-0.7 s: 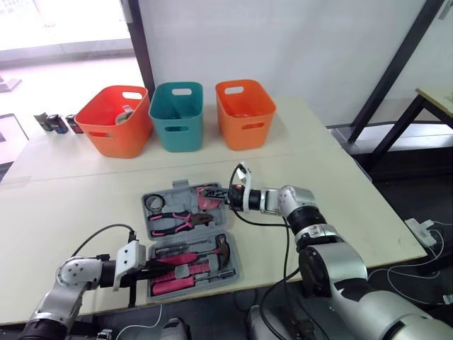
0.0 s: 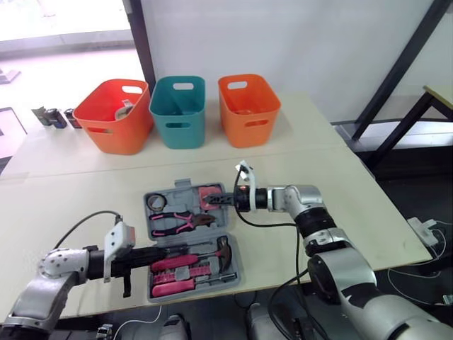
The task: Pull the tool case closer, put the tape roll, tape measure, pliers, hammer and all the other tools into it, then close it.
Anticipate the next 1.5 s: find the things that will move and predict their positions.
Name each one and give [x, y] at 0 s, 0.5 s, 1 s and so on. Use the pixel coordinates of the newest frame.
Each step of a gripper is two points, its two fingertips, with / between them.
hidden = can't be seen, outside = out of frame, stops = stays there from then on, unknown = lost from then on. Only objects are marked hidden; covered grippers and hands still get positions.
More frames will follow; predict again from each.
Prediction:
grey tool case: [192, 241] [194, 255] [197, 260] [199, 263]
left gripper: [168, 249]/[167, 252] [136, 229]/[135, 232] [119, 235]/[118, 237] [109, 238]/[108, 240]
right gripper: [204, 198]/[205, 200] [234, 208]/[229, 232] [262, 210]/[257, 242] [278, 212]/[274, 248]

